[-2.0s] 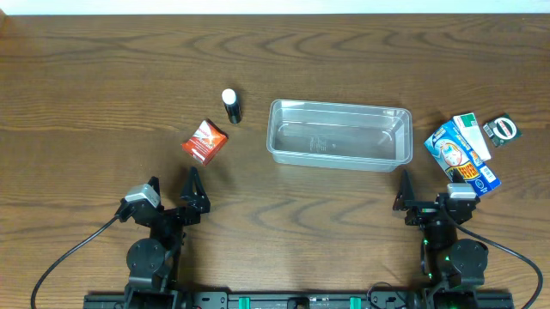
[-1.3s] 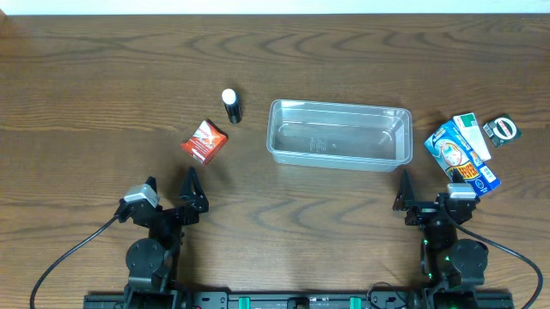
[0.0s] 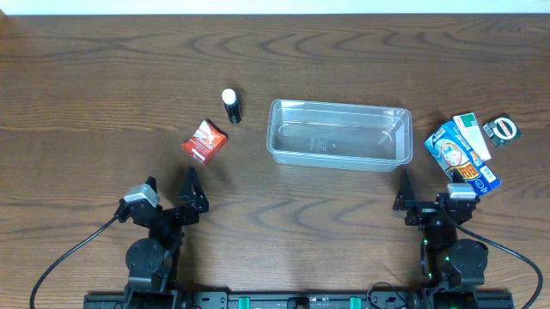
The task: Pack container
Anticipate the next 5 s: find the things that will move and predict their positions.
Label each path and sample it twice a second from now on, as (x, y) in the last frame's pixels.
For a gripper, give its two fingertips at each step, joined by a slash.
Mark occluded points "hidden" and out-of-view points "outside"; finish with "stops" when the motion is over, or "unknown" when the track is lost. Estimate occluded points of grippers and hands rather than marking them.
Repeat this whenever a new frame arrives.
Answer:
robot's right gripper: (406, 172)/(453, 173) (406, 172)/(453, 173) (406, 172)/(453, 173) (406, 172)/(453, 173) (406, 170)/(455, 169) (441, 145)/(502, 134) (446, 138)/(491, 124) (455, 138)/(499, 125) (456, 149)/(497, 139) (450, 144)/(488, 139) (456, 150)/(495, 148)

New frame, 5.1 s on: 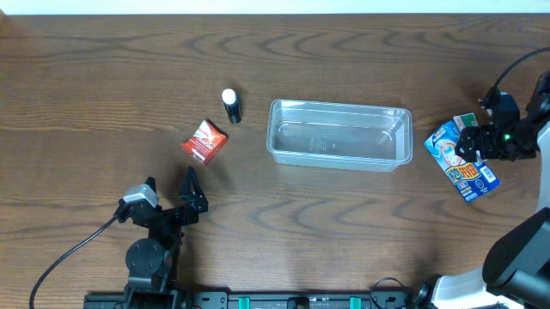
blue Kool Fever box: (462, 160) (462, 160) (462, 160) (462, 161) (462, 161) (445, 146) (417, 119) (389, 93) (357, 91) (361, 102) (367, 121)
robot's right gripper: (458, 151)/(496, 149) (445, 160)/(484, 150) (445, 155)/(480, 147) (459, 155)/(471, 152) (461, 153)/(469, 151) (464, 154)/(468, 154) (496, 108)/(497, 107) (408, 80)/(409, 79) (362, 86)/(362, 85) (363, 95)/(363, 95) (367, 116)/(367, 115)

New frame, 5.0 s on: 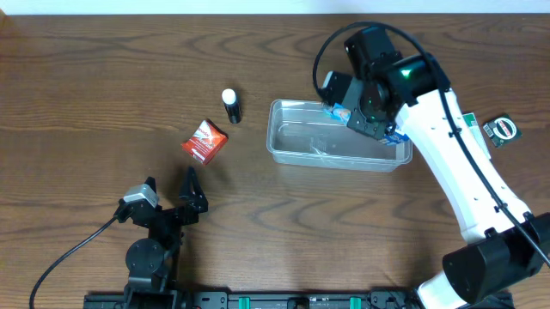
blue Kool Fever box: (367, 121) (372, 142) (375, 146) (372, 148) (373, 150) (376, 153) (375, 151) stops
clear plastic container: (339, 135) (343, 136) (348, 138) (348, 138) (349, 139) (351, 142) stops
robot's right gripper: (367, 116)/(367, 115) (372, 135)/(373, 134) (376, 140)/(376, 139) (374, 145)/(374, 145) (373, 150)/(373, 150) (375, 156)/(376, 150) (372, 145)/(376, 133) (372, 130)/(378, 119) (367, 122)/(375, 117) (393, 115)/(398, 114) (447, 145)/(449, 145)

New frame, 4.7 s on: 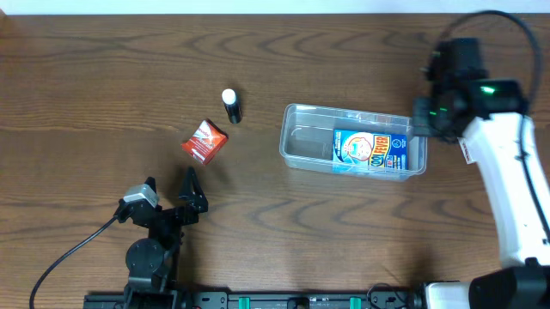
blue Kool Fever box: (370, 151) (370, 151) (370, 151) (371, 151) (371, 151) (371, 151) (372, 146) (372, 140) (369, 139) (365, 138) (363, 137)
clear plastic container: (353, 142) (353, 142) (353, 142) (354, 142) (354, 142) (354, 142) (355, 138) (355, 131) (352, 130) (348, 129) (346, 128)
robot's right gripper: (432, 124)/(432, 124) (432, 146)/(444, 149) (426, 144)/(436, 147) (423, 148)/(432, 150) (421, 149)/(429, 151) (421, 149)/(429, 151) (423, 147)/(427, 147) (421, 134)/(425, 135) (415, 129)/(419, 129) (412, 121)/(418, 120) (417, 113)/(425, 112)

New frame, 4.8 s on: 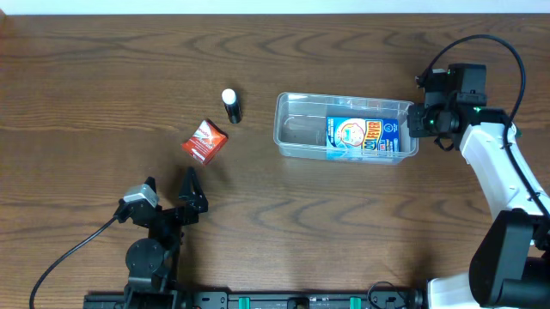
white and green Panadol box: hidden hidden (471, 138) (471, 138) (471, 138) (468, 138) (466, 138) (465, 138) (462, 127) (451, 77) (389, 104)
robot's right gripper: (412, 117)/(418, 117) (438, 116)/(457, 117) (473, 125)/(500, 126) (452, 138)/(485, 132) (452, 142)/(485, 138) (453, 142)/(480, 139) (452, 140)/(479, 138) (451, 142)/(473, 140) (456, 137)/(472, 138) (454, 71)/(472, 68) (368, 111)/(380, 95)

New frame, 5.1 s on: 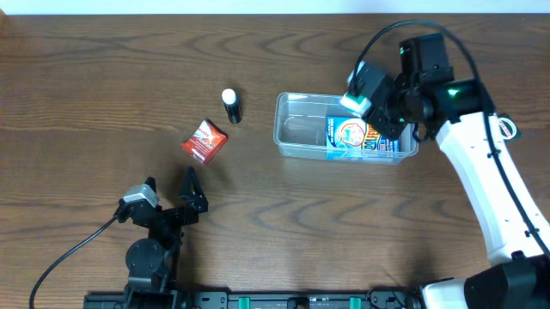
white and green Panadol box: (374, 113) (372, 119) (370, 125) stops
robot's right gripper: (365, 120)/(376, 102) (364, 135)/(371, 114) (364, 126)/(373, 105) (414, 111)/(456, 96) (494, 119)/(537, 139) (511, 111)/(540, 144) (493, 120)/(515, 148) (495, 115)/(516, 143) (494, 118)/(515, 144) (492, 126)/(512, 149) (493, 125)/(521, 147)

